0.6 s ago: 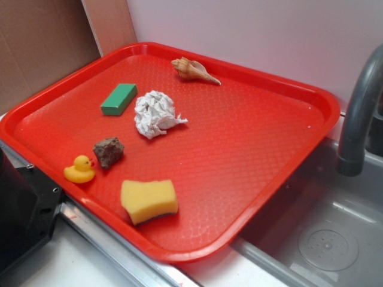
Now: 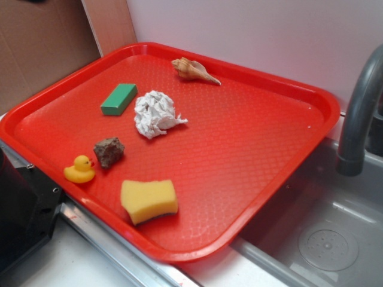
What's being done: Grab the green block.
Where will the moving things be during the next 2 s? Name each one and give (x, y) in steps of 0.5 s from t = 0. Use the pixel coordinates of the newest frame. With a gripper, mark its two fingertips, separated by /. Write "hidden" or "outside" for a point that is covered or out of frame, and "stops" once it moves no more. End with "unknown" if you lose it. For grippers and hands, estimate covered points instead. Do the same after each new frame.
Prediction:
robot's right gripper: outside/(43, 5) (47, 46)/(87, 50) (101, 85)/(137, 87) (108, 100)/(143, 104) (101, 102)/(131, 105)

